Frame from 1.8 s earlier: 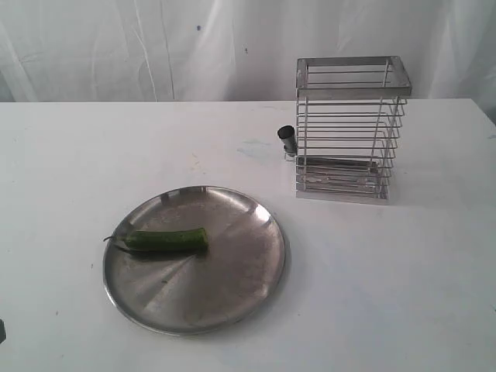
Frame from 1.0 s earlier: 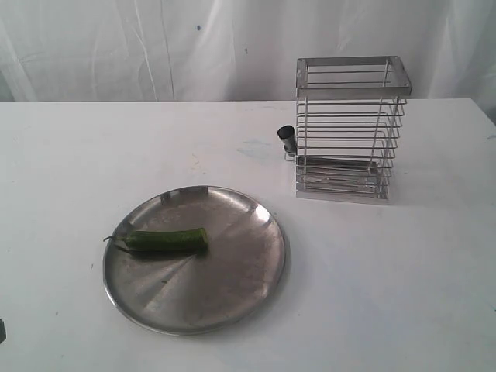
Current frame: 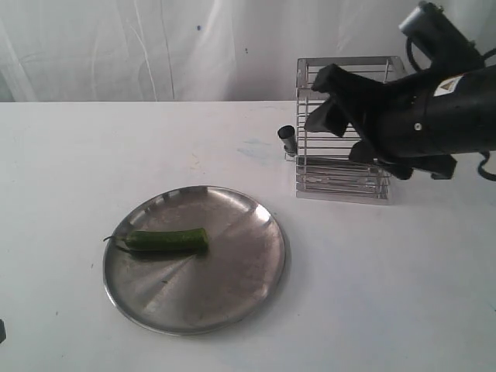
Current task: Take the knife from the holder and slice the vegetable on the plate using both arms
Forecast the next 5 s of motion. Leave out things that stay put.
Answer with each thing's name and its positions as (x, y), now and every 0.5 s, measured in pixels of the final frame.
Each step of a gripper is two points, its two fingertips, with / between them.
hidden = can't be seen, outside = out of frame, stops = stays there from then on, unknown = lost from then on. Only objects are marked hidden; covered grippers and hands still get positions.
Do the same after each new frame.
black knife: (293, 149) (293, 149) (293, 149) (295, 149) (274, 149) (285, 148) (295, 120) (305, 92) (315, 111) (268, 124) (217, 135)
metal wire holder: (348, 129) (348, 129) (348, 129) (349, 129) (291, 115) (301, 118) stops
robot's left gripper: (4, 327)/(7, 329) (4, 327)/(7, 329) (4, 327)/(7, 329) (4, 327)/(7, 329) (4, 327)/(7, 329) (4, 327)/(7, 329) (4, 327)/(7, 329) (4, 327)/(7, 329) (4, 327)/(7, 329) (4, 327)/(7, 329) outside
robot's right gripper: (305, 128)/(346, 157) (258, 119)/(293, 148) (268, 123)/(296, 147) (270, 138)/(293, 156) (277, 150)/(290, 156) (293, 150)/(306, 152) (290, 117)/(303, 114) (304, 74)/(318, 71) (342, 72)/(360, 66) (296, 142)/(314, 131) (243, 134)/(264, 120)

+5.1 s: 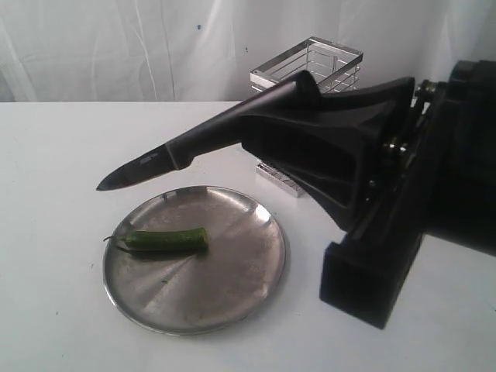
black knife: (215, 132) (202, 100) (175, 112) (167, 161) (155, 199) (170, 220) (187, 241) (197, 268) (206, 295) (210, 312) (205, 305)
robot's left gripper: outside (37, 260)/(40, 260) (155, 199)/(157, 199) (158, 198)/(161, 199) (157, 200)/(160, 201) (155, 207)/(158, 208) (148, 226)/(151, 227) (147, 227)/(150, 228) (146, 230)/(148, 231) (143, 235)/(146, 235) (142, 237)/(145, 238)
robot's right gripper: (242, 129)/(263, 116) (224, 100)/(246, 89) (193, 104)/(216, 94) (183, 177)/(203, 165) (186, 246)/(204, 231) (185, 280)/(201, 265) (203, 273)/(218, 261) (225, 313)/(238, 301) (250, 350)/(262, 335) outside/(277, 363) (253, 364)/(264, 349)

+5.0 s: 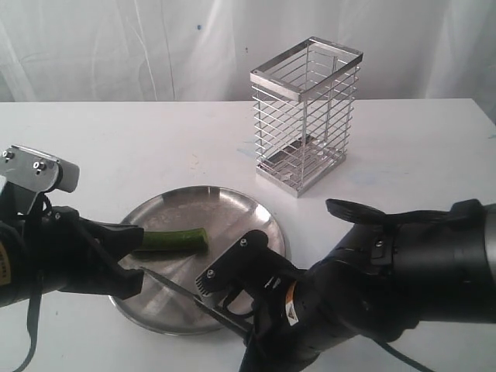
black knife: (205, 305) (205, 304) (198, 287) (201, 285) (198, 285) (199, 288) (200, 297) (205, 305) (199, 313) (195, 312) (193, 301)
robot's left gripper: (142, 237)/(145, 238) (135, 257)/(158, 284) (160, 225)/(168, 264) (166, 201)/(172, 239) (137, 175)/(148, 214) (122, 272)/(112, 326) (160, 273)/(151, 323) (174, 270)/(165, 319) (173, 272)/(166, 319) (173, 288)/(170, 318) (172, 289)/(170, 319)
robot's right gripper: (253, 364)/(264, 349) (254, 367)/(265, 353) (249, 340)/(259, 325) (261, 341)/(270, 323) (264, 342)/(273, 324) (266, 343)/(274, 326) (271, 353)/(279, 333) (279, 354)/(286, 334) (270, 361)/(277, 340) (265, 352)/(272, 331) (250, 330)/(259, 310)

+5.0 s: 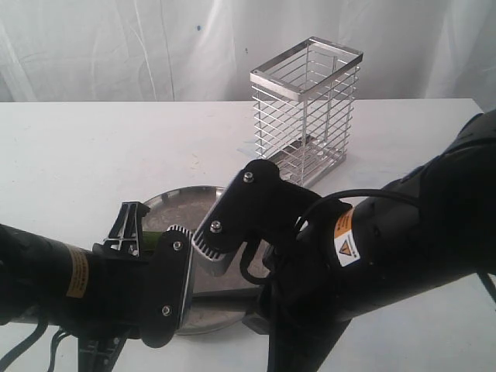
black knife: (193, 301) (194, 296) (197, 292) (198, 290) (201, 292) (206, 297) (211, 304) (199, 325) (187, 297) (180, 281) hidden
robot's left gripper: (172, 289)/(170, 319) (173, 291)/(171, 320) (176, 289)/(175, 318) (180, 287)/(179, 316) (186, 300)/(186, 311) (185, 306)/(185, 312) (180, 308)/(180, 314) (162, 318)/(161, 324) (127, 256)/(125, 261) (113, 266)/(112, 272) (122, 270)/(120, 276)
robot's right gripper: (250, 330)/(259, 310) (249, 326)/(258, 306) (251, 312)/(260, 291) (248, 309)/(257, 288) (248, 307)/(257, 285) (254, 312)/(262, 290) (292, 329)/(299, 305) (321, 320)/(329, 293) (294, 337)/(298, 287) (225, 324)/(228, 267) (198, 314)/(204, 264)

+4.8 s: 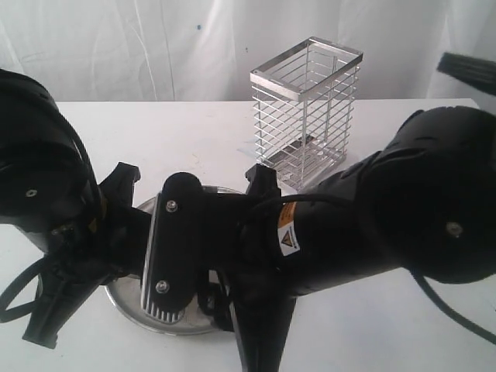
black knife: hidden hidden hidden hidden (236, 235) (233, 237) (227, 241) (223, 232) (219, 232) (223, 241) (229, 257)
green vegetable: hidden hidden hidden hidden (164, 240) (164, 241) (164, 242) (165, 245) (162, 242) (161, 261) (161, 289)
robot's left gripper: (115, 268)/(113, 273) (125, 271)/(123, 277) (128, 269)/(126, 274) (108, 205)/(103, 250) (123, 183)/(135, 232) (113, 173)/(134, 212) (146, 194)/(158, 239) (156, 209)/(166, 253) (156, 230)/(163, 257) (131, 267)/(146, 290) (135, 272)/(160, 302)
robot's right gripper: (205, 319)/(211, 268) (203, 314)/(208, 265) (217, 295)/(221, 265) (225, 283)/(232, 265) (280, 270)/(294, 260) (231, 305)/(246, 301) (233, 279)/(248, 275) (223, 260)/(239, 256) (220, 260)/(236, 256) (238, 266)/(253, 260) (245, 294)/(259, 285)

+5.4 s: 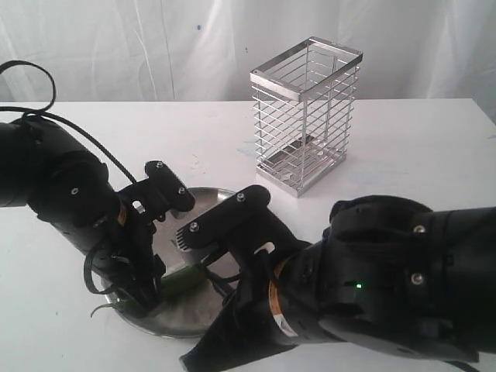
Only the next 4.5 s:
black knife: (216, 283) (220, 291) (220, 291) (221, 292) (221, 292) (221, 293) (221, 295) (221, 300) stops
robot's left gripper: (135, 261)/(160, 292) (133, 250)/(160, 280) (134, 247)/(161, 276) (133, 247)/(161, 276) (133, 248)/(161, 277) (156, 247)/(162, 253) (175, 244)/(178, 246) (178, 242)/(180, 244) (181, 245)/(183, 247) (182, 249)/(185, 250)
robot's right gripper: (237, 320)/(251, 309) (238, 334)/(253, 325) (237, 333)/(252, 324) (237, 342)/(251, 332) (237, 337)/(251, 328) (237, 337)/(251, 328) (237, 338)/(251, 329) (238, 345)/(252, 337) stops

